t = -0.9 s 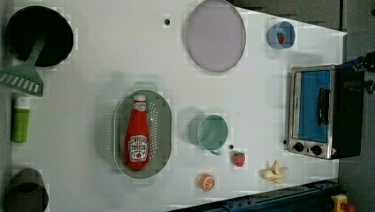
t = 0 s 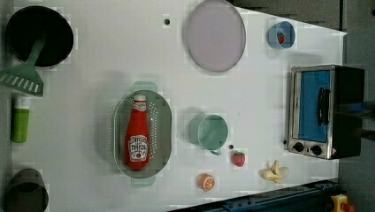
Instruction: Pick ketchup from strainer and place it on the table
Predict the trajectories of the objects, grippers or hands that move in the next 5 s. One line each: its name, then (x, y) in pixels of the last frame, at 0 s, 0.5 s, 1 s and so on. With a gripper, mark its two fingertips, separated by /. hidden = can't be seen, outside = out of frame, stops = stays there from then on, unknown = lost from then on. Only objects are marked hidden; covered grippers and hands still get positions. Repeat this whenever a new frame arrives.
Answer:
red ketchup bottle: (137, 134) (137, 134) (137, 134) (137, 134) (138, 134) (150, 131) (165, 128) (179, 125) (230, 98) (276, 99) (269, 104)
robot gripper: (339, 109)/(338, 131) (234, 132)/(234, 145) (161, 144)/(161, 151) (141, 140)/(141, 147) (130, 140)/(130, 146) (140, 138)/(141, 144) (154, 135)/(156, 141) (168, 133)/(171, 139) (221, 102)/(223, 109) (270, 99)/(278, 109) (264, 102)/(272, 112)

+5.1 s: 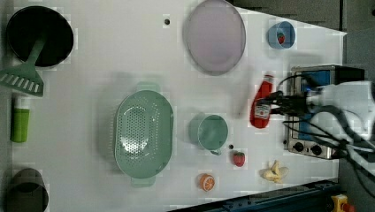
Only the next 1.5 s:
red ketchup bottle: (262, 104) (256, 104) (250, 105) (244, 106)
robot gripper: (258, 102)/(265, 112) (277, 95)/(284, 108) (296, 88)/(302, 104) (316, 81)/(320, 100)

